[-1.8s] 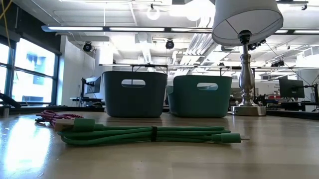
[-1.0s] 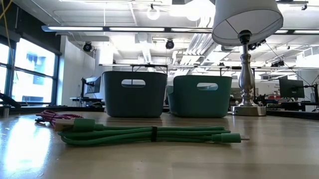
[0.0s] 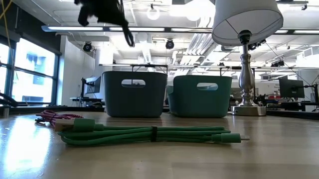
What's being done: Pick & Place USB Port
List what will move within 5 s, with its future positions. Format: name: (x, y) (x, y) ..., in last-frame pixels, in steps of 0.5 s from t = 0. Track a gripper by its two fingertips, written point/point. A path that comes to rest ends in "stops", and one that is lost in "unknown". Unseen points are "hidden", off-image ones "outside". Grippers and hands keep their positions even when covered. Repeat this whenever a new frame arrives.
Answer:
black cable bundle: (125, 23) (126, 58) hidden hidden hidden hidden hidden hidden hidden hidden hidden
robot's left gripper: (126, 24)/(125, 24) (127, 60)/(126, 61) (133, 57)/(127, 64) (135, 10)/(129, 15) outside outside outside outside outside outside outside
robot's right gripper: outside outside outside outside outside outside outside outside (306, 31)/(301, 41) outside outside

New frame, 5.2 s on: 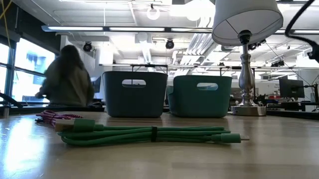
red cable bundle: hidden hidden hidden hidden (259, 78) (206, 40) (198, 48) hidden hidden hidden hidden
robot's left gripper: outside outside outside outside outside outside outside outside (78, 6)/(59, 6) (74, 28)/(45, 28) (66, 53)/(31, 49)
robot's right gripper: outside outside outside outside (249, 80)/(250, 80) (195, 33)/(195, 33) (196, 52)/(197, 52) (184, 48)/(190, 48) (153, 3)/(155, 10) outside outside

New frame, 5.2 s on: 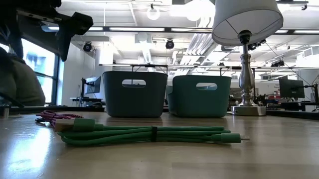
pink braided cable bundle: (58, 118) (58, 118) (58, 118) (58, 118) (58, 118) (58, 118) (58, 118) (62, 111) (87, 23) (107, 3) (124, 12)
robot's left gripper: (66, 57)/(28, 53) (74, 72)/(37, 72) (75, 92)/(39, 96) (75, 104)/(38, 110) (80, 103)/(45, 109) (82, 102)/(47, 109) (76, 120)/(40, 128) (58, 120)/(56, 120) (98, 26)/(96, 27) outside (129, 6)/(129, 6)

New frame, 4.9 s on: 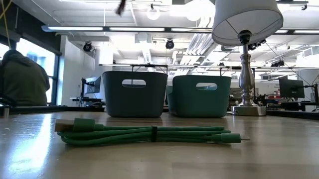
pink braided cable bundle: (121, 5) (131, 37) (130, 50) (134, 60) hidden hidden hidden hidden hidden hidden hidden
robot's left gripper: outside (132, 38)/(133, 37) (131, 49)/(132, 48) (132, 51)/(134, 49) (130, 51)/(135, 47) (139, 20)/(136, 10) outside outside outside outside outside
robot's right gripper: outside outside outside outside outside outside (218, 52)/(198, 68) (218, 99)/(199, 111) (205, 109)/(188, 120) (206, 133)/(190, 140) (212, 143)/(198, 146)

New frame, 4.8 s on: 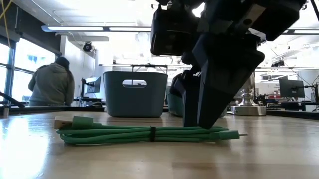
green USB cable bundle: (148, 132) (148, 132) (139, 133) (143, 131) (178, 19) (191, 24) hidden hidden hidden hidden hidden
robot's left gripper: outside outside outside outside outside (99, 3)/(102, 6) (98, 10)/(99, 16) (97, 16)/(92, 20) (26, 34)/outside outside outside
robot's right gripper: (210, 140)/(195, 144) (213, 152)/(200, 153) (201, 169)/(194, 165) (189, 149)/(188, 149) (195, 28)/(195, 28) (194, 27)/(194, 27) (201, 64)/(203, 63) (193, 64)/(200, 62) (188, 60)/(194, 58) (184, 54)/(189, 54) (184, 53)/(190, 52)

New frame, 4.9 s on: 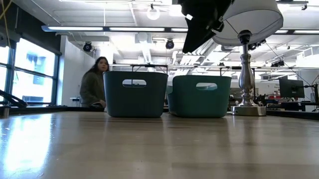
robot's right gripper: (184, 52)/(190, 52) (184, 52)/(189, 53) (183, 51)/(188, 52) (181, 49)/(186, 50) (179, 43)/(184, 43) outside outside outside outside outside outside

